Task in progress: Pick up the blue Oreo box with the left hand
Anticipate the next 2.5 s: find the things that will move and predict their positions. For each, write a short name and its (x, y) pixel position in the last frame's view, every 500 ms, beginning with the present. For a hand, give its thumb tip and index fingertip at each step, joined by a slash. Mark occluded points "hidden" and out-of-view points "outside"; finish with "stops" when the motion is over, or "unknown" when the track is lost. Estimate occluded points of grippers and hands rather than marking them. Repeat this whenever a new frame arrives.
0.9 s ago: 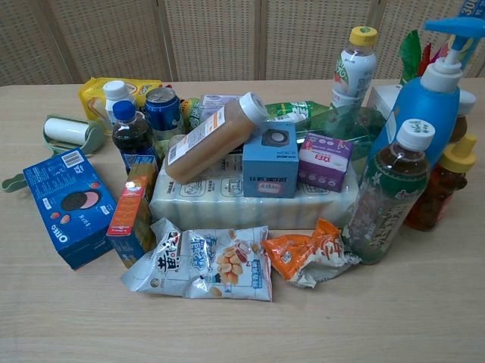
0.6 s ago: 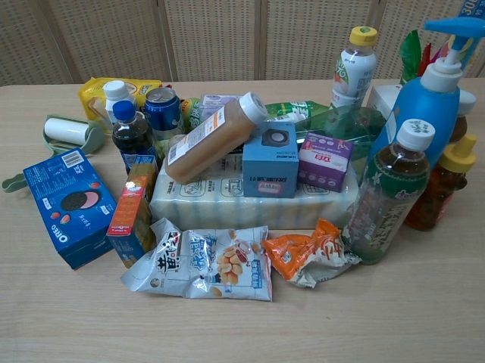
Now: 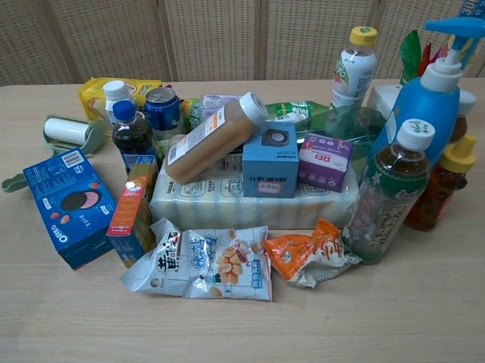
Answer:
blue Oreo box: (73, 208) (73, 208) (74, 208) (85, 209) (75, 199) (28, 105)
left robot hand: outside (0, 213)/(66, 158) (40, 222)/(113, 163) (58, 229)/(130, 172) (51, 223)/(109, 173) outside

